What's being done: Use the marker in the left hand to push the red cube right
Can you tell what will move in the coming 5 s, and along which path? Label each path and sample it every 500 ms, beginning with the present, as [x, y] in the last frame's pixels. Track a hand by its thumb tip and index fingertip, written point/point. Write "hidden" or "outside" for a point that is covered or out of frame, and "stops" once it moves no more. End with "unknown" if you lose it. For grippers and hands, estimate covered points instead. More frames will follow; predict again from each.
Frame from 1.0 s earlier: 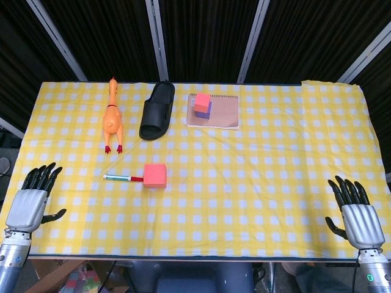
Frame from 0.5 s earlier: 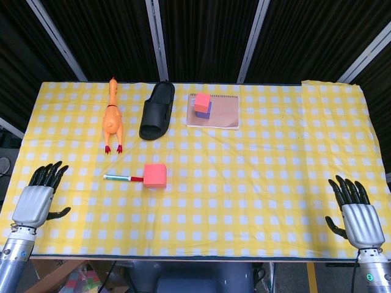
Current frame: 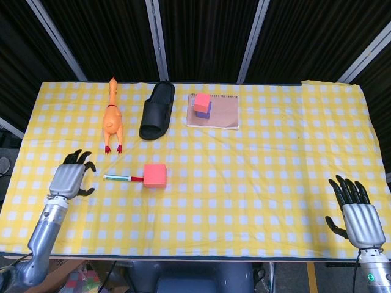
red-capped marker: [123, 178] [123, 178] [123, 178] [123, 178] [122, 176] [123, 176] [134, 176] [145, 177] [150, 178] [159, 178] [178, 182]
large red cube: [155, 176] [155, 176] [155, 176] [155, 176] [155, 176] [155, 176] [163, 177] [176, 178] [182, 179] [189, 179] [208, 182]
left robot hand: [93, 189]/[95, 170] [110, 182]/[111, 171] [115, 181]/[115, 173] [117, 180]/[116, 175] [116, 178]/[115, 173] [117, 178]/[117, 173] [128, 178]/[127, 173] [140, 179]/[139, 174] [144, 180]/[143, 175] [153, 181]/[152, 175] [171, 184]/[171, 178]

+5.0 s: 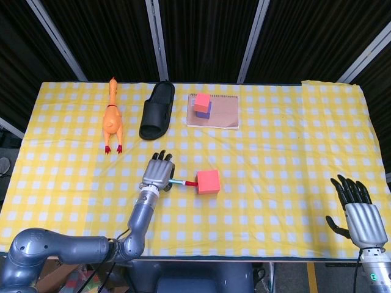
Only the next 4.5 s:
red-capped marker: [178, 182] [185, 183] [181, 182] [194, 181] [211, 183] [199, 180] [155, 176] [131, 176] [128, 179] [129, 181]
large red cube: [208, 182] [216, 183] [218, 183] [224, 183] [242, 186] stops
left robot hand: [171, 184]/[171, 178] [178, 185]/[178, 179] [175, 184]/[175, 178] [187, 183]/[187, 177] [204, 184]/[205, 178] [193, 182]/[193, 176] [148, 178]/[148, 173] [124, 178]/[123, 173] [120, 183]/[120, 162] [99, 190]/[97, 153]

